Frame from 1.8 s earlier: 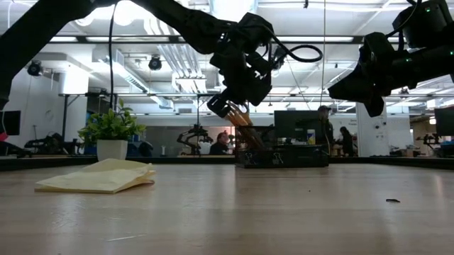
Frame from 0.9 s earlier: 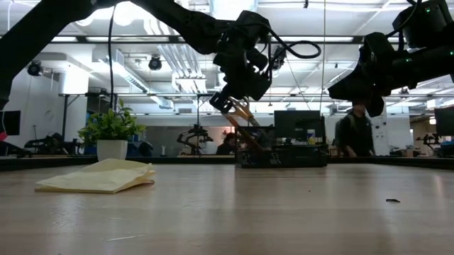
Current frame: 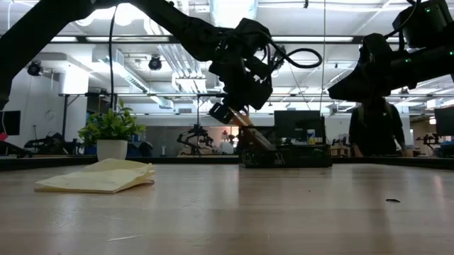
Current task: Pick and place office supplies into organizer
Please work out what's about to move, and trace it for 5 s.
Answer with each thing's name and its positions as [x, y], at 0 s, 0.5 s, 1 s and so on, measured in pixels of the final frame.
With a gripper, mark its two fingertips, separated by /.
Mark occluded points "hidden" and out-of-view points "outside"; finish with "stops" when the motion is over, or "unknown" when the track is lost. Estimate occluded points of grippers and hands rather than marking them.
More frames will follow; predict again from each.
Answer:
robot's left gripper: [245, 99]/[243, 102] [246, 96]/[242, 101] [247, 91]/[240, 102] [249, 83]/[243, 94] [249, 76]/[243, 88] [243, 45]/[244, 57] [245, 13]/[252, 22] [245, 20]/[252, 15] [211, 55]/[208, 44] [186, 97]/[174, 84] [154, 130]/[136, 114]

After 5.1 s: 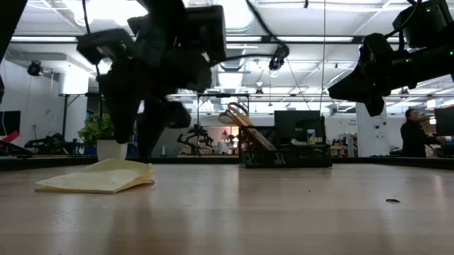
yellow sticky note pad: [99, 177] [99, 177] [97, 179] [96, 181] [106, 180] [119, 178] [123, 178] [123, 178] [123, 178] [126, 180] [128, 182]
robot's left gripper: [145, 140]/[127, 125] [140, 156]/[120, 139] [135, 172]/[118, 158] [136, 172]/[136, 172] [142, 163]/[142, 163] [164, 150]/[164, 150] [174, 149]/[174, 149] [188, 123]/[192, 111] [152, 122]/[176, 106] [112, 123]/[142, 114] [116, 143]/[142, 141]

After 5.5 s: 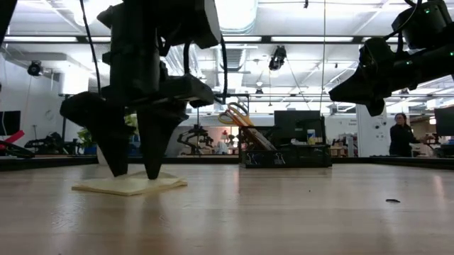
yellow sticky note pad: [131, 183] [138, 183] [145, 183] [152, 183] [185, 176] [221, 165] [233, 158] [243, 146] [248, 171] stops
robot's left gripper: [123, 165]/[151, 161] [123, 174]/[131, 173] [132, 179]/[132, 179] [160, 165]/[160, 165] [193, 150]/[193, 150] [223, 133]/[223, 133] [233, 122]/[233, 122] [242, 102]/[242, 102] [243, 104]/[243, 104] [267, 93]/[267, 85] [262, 130]/[254, 128]

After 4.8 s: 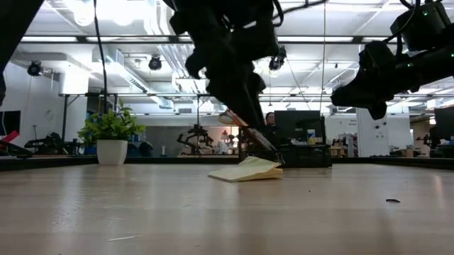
yellow sticky note pad: [248, 171] [248, 171] [245, 172] [241, 172] [243, 170] [256, 168] [265, 164] [280, 155] [300, 143] [321, 128] [335, 110]
robot's left gripper: [264, 113]/[258, 109] [263, 139]/[252, 139] [262, 152]/[250, 153] [246, 182]/[239, 182] [245, 171]/[245, 171] [261, 156]/[261, 156] [265, 152]/[265, 152] [277, 137]/[277, 137] [291, 121]/[291, 121] [320, 105]/[320, 105] [326, 90]/[326, 90]
robot's right gripper: [329, 100]/[330, 103] [330, 101]/[330, 104] [330, 102]/[331, 104] [332, 106]/[332, 108] [332, 107]/[333, 109] [332, 106]/[332, 108] [331, 102]/[331, 104] [333, 72]/[334, 74] [358, 50]/[358, 53] stops

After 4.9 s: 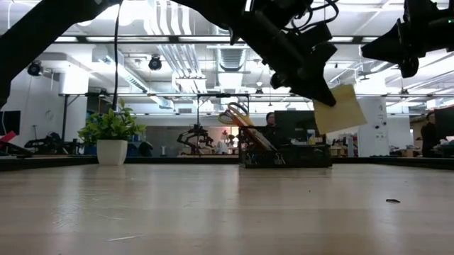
yellow sticky note pad: [339, 110] [320, 109] [313, 111] [307, 119] [301, 128] [300, 134] [302, 138] [303, 140] [303, 144] [306, 143] [304, 148]
robot's left gripper: [330, 89]/[330, 89] [313, 93]/[313, 93] [307, 94]/[307, 94] [297, 98]/[297, 98] [296, 108]/[296, 108] [298, 116]/[298, 116] [297, 121]/[299, 122] [300, 122]/[302, 123] [299, 129]/[300, 130] [303, 120]/[307, 123] [295, 126]/[302, 131]

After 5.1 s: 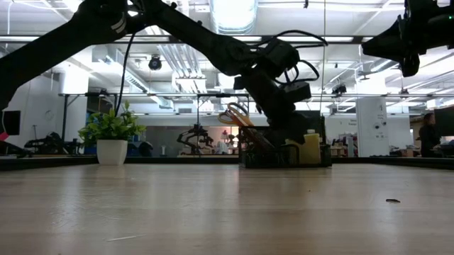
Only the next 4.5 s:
robot's left gripper: [295, 126]/[302, 131] [301, 108]/[309, 112] [306, 111]/[311, 113] [302, 114]/[302, 114] [303, 118]/[303, 118] [303, 84]/[303, 84] [254, 36]/[254, 36] [196, 34]/[196, 34] [186, 32]/[186, 32] [183, 27]/[183, 27]
robot's right gripper: [360, 49]/[360, 52] [360, 49]/[360, 52] [360, 49]/[360, 52] [360, 49]/[360, 52] [360, 49]/[360, 52] [358, 52]/[359, 55] [338, 58]/[339, 60] [319, 60]/[320, 62] [296, 81]/[299, 84] [294, 110]/[296, 114]

